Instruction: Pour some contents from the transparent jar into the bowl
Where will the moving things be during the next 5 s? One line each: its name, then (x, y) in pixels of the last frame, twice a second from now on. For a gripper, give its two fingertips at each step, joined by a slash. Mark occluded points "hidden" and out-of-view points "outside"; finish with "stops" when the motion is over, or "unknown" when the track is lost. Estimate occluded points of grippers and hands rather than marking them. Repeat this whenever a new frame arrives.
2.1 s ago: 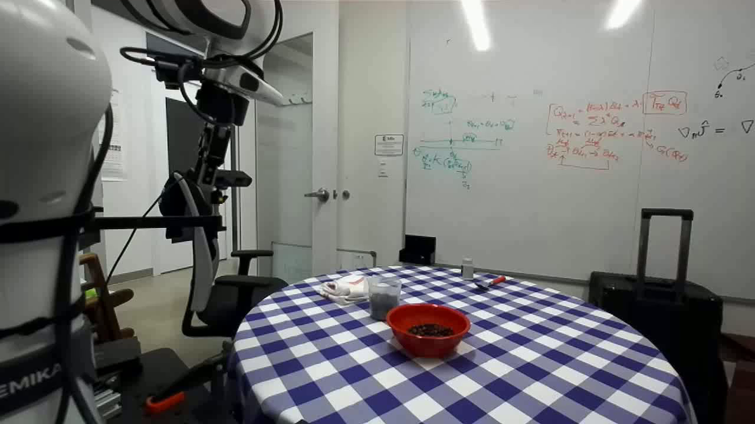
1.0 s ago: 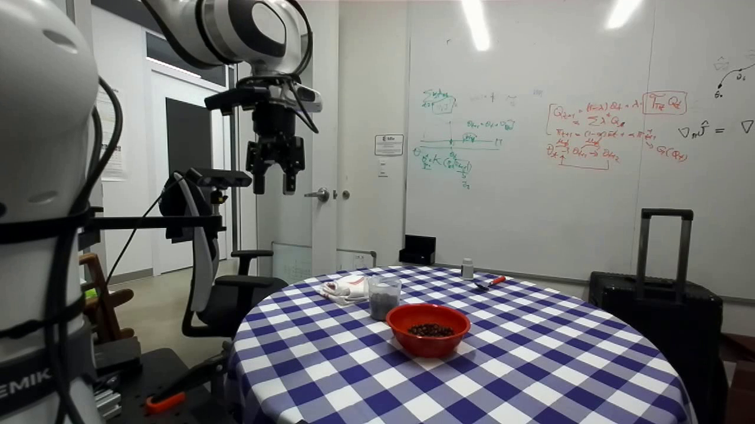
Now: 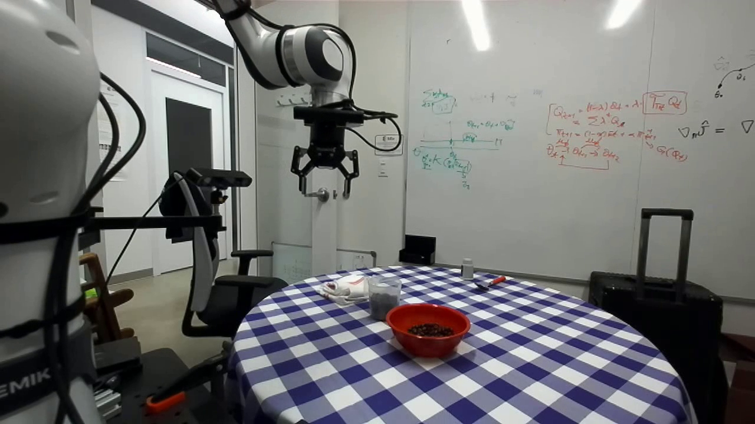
transparent jar with dark contents: (385, 298) (385, 298) (385, 298) (385, 298) (385, 298) (385, 298) (385, 298) (385, 298) (390, 295) (399, 280) (406, 261)
gripper: (346, 196)/(307, 195) (346, 196)/(308, 193) (361, 203)/(327, 206) (370, 235)/(339, 240) (386, 256)/(357, 259) (386, 264)/(358, 267) (384, 272)/(357, 274) (376, 282)/(364, 282) (378, 280)/(370, 280) (403, 261)/(394, 262) (406, 238)/(397, 238)

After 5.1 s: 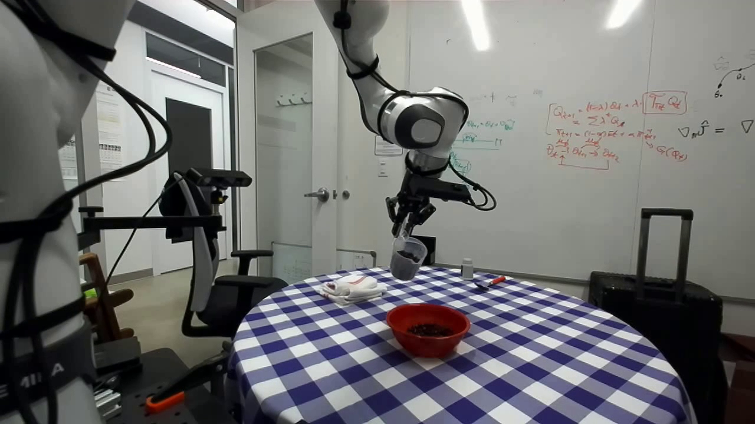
transparent jar with dark contents: (407, 258) (405, 271) (414, 266) (430, 259) (435, 250) (439, 241) (444, 234) (447, 230) stops
gripper: (405, 238)/(396, 238) (407, 250)/(397, 248) (419, 243)/(409, 240) (438, 236)/(426, 233) (443, 224)/(431, 222) (442, 218)/(431, 215) (447, 212)/(436, 209) (452, 201)/(440, 198) stops

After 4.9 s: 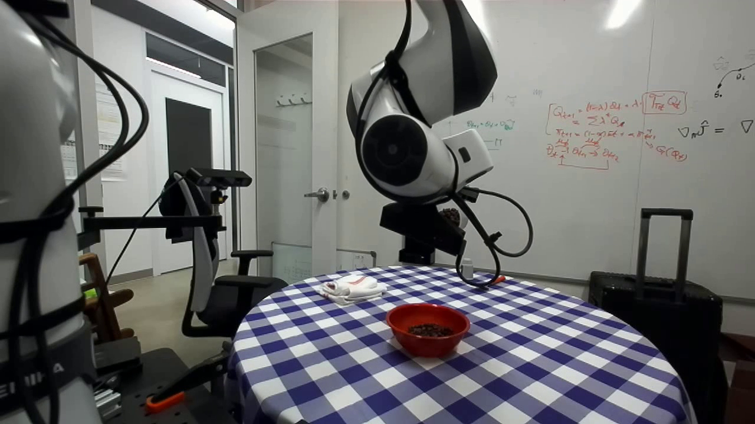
transparent jar with dark contents: (447, 225) (441, 248) (435, 270) (436, 308) (442, 356) (442, 380) (446, 303) (437, 261) (409, 252) (389, 271) (383, 292)
gripper: (453, 196)/(442, 192) (447, 225)/(435, 221) (439, 245)/(426, 245) (438, 261)/(425, 262) (439, 312)/(424, 314) (438, 339)/(422, 341) (444, 272)/(430, 273) (432, 235)/(421, 235) (402, 235)/(393, 235) (381, 256)/(373, 256) (377, 275)/(369, 275)

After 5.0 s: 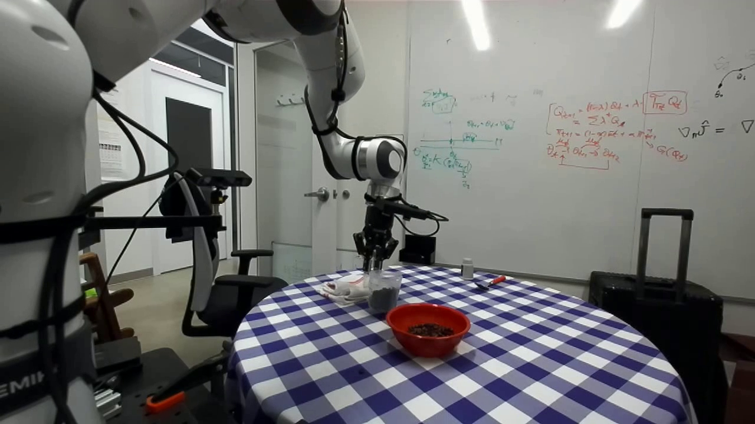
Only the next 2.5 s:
gripper: (377, 275)/(369, 275) (381, 279)/(368, 278) (396, 256)/(368, 254) (412, 231)/(376, 227) (396, 221)/(358, 217) (375, 215)/(343, 211)

